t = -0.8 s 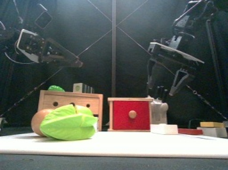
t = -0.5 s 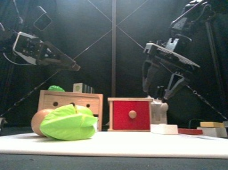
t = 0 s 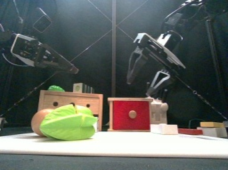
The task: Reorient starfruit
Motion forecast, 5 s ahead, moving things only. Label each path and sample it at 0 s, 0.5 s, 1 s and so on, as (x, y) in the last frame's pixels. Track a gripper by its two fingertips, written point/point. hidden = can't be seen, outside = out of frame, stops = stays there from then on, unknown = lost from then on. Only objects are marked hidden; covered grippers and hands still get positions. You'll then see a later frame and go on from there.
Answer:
green starfruit: (69, 122) (69, 122) (69, 122) (69, 122) (69, 122) (69, 123) (68, 123) (68, 122) (82, 114) (95, 106) (108, 103)
brown egg: (48, 123) (48, 123) (48, 123) (48, 123) (48, 123) (48, 123) (47, 123) (41, 123) (40, 122) (20, 122) (4, 122)
left gripper: (78, 71)/(76, 72) (71, 64)/(69, 66) (69, 64)/(68, 66) (68, 64)/(66, 66) (66, 64)/(65, 66) stops
right gripper: (129, 84)/(148, 96) (110, 78)/(125, 93) (98, 90)/(112, 96) (87, 101)/(98, 100) (75, 113)/(85, 104) (71, 125)/(81, 116) (67, 137)/(77, 128) (71, 136)/(80, 128) (87, 126)/(95, 119) (96, 113)/(108, 110) (104, 106)/(121, 106)

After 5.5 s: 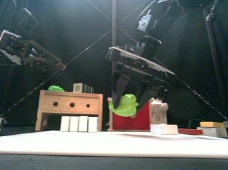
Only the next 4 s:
green starfruit: (123, 105) (129, 104) (129, 105) (132, 111) (135, 118) (138, 123) (140, 123) (141, 124) (142, 124)
left gripper: (65, 67)/(64, 69) (63, 70)/(62, 72) (53, 56)/(52, 59) (52, 59)/(51, 61) (51, 61)/(49, 63) (50, 63)/(48, 65) stops
right gripper: (115, 108)/(136, 111) (119, 108)/(140, 110) (120, 109)/(140, 111) (122, 115)/(144, 119) (125, 121)/(147, 126) (127, 126)/(150, 132) (128, 126)/(155, 132) (129, 126)/(161, 132) (130, 126)/(164, 132)

